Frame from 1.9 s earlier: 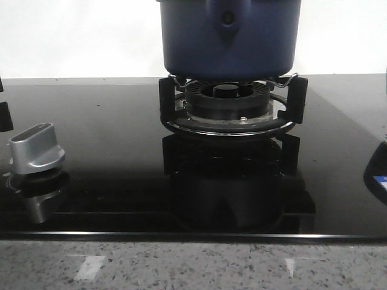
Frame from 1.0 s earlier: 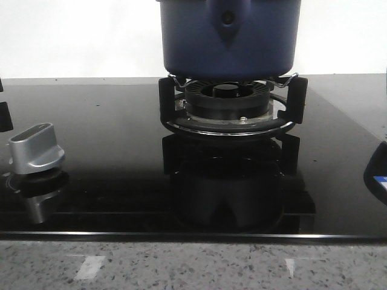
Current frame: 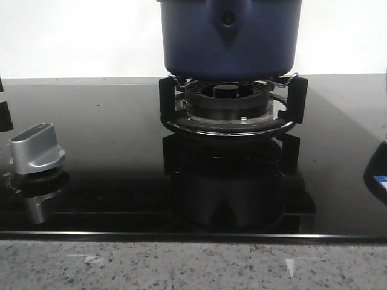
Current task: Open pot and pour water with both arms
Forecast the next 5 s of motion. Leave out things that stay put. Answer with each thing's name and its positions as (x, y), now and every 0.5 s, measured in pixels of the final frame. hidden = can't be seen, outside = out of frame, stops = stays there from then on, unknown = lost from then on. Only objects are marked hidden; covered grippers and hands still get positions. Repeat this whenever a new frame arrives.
blue bowl: (386, 86) (386, 86) (386, 86) (386, 86) (386, 86) (386, 86) (386, 86) (386, 86) (386, 86) (386, 86) (380, 91)

